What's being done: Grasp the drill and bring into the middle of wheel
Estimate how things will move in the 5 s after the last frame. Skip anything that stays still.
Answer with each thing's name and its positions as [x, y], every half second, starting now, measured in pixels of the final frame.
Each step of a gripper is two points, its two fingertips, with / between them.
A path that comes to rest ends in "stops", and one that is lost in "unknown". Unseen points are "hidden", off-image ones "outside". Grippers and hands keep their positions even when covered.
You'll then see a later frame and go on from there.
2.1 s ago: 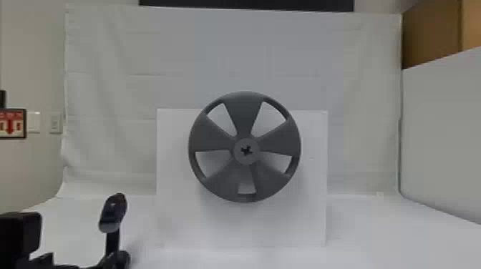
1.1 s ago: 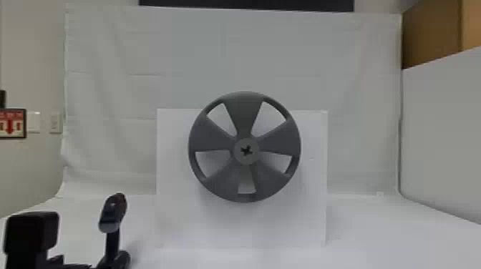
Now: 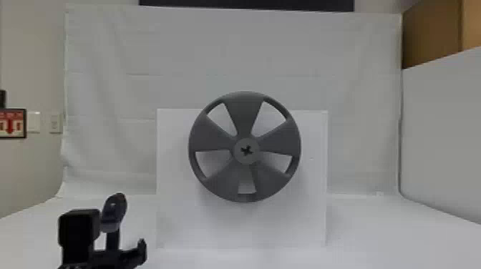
dark blue cordless drill: [113, 231] [113, 231] [113, 231] [113, 231] [113, 231] [113, 231] [111, 230] [109, 229] [117, 217] [127, 202] [138, 188]
robot's left gripper: [94, 244]/[142, 242] [97, 245]/[144, 243] [96, 244]/[143, 239] [93, 243]/[139, 238] [93, 240]/[136, 235] [110, 240]/[125, 237] [110, 241]/[122, 240] [104, 241]/[116, 239] [113, 218]/[125, 217] [116, 195]/[129, 195] [139, 193]/[151, 196]

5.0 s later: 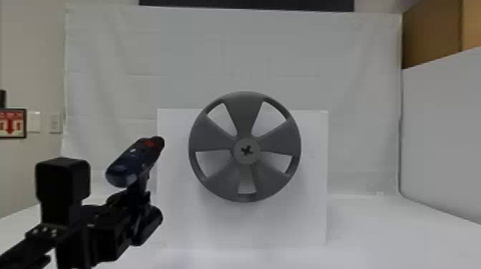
dark blue cordless drill: [138, 188] [162, 186] [189, 186] [211, 194] [226, 196] stops
robot's left gripper: [139, 193]/[151, 196] [159, 193]/[170, 197] [192, 189]/[204, 194] [209, 199]/[221, 204] [228, 201]/[240, 207] [224, 205]/[236, 209] [224, 205]/[235, 209] [225, 203]/[237, 207] [226, 203]/[237, 207] [223, 203]/[235, 206] [222, 203]/[233, 206]

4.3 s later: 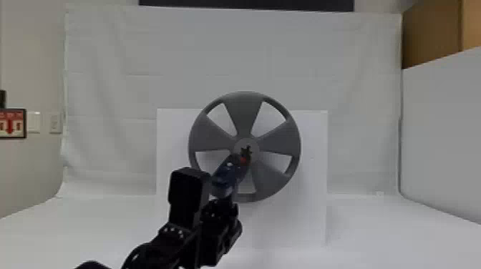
dark blue cordless drill: [229, 198] [228, 197] [227, 196] [227, 196] [227, 196] [227, 196] [226, 197] [204, 201] [168, 216] [160, 227] [158, 236]
robot's left gripper: [225, 203]/[236, 207] [222, 203]/[234, 206] [222, 202]/[233, 206] [222, 202]/[233, 206] [222, 203]/[233, 206] [222, 202]/[233, 206] [224, 204]/[235, 207] [211, 201]/[222, 204] [169, 221]/[180, 222] [158, 233]/[170, 233] [157, 243]/[169, 243]

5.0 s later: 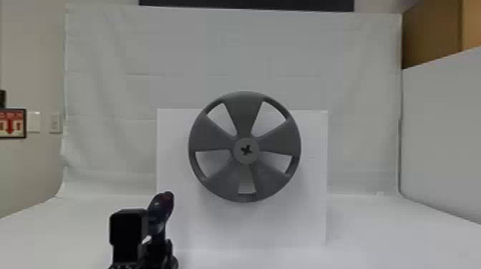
robot's left gripper: [157, 243]/[169, 243] [155, 245]/[167, 245] [142, 249]/[177, 247] [132, 253]/[182, 251] [134, 248]/[180, 251] [118, 243]/[158, 252] [90, 238]/[128, 250] [56, 243]/[101, 248] [45, 239]/[95, 239] [45, 232]/[97, 234] [46, 230]/[97, 232]

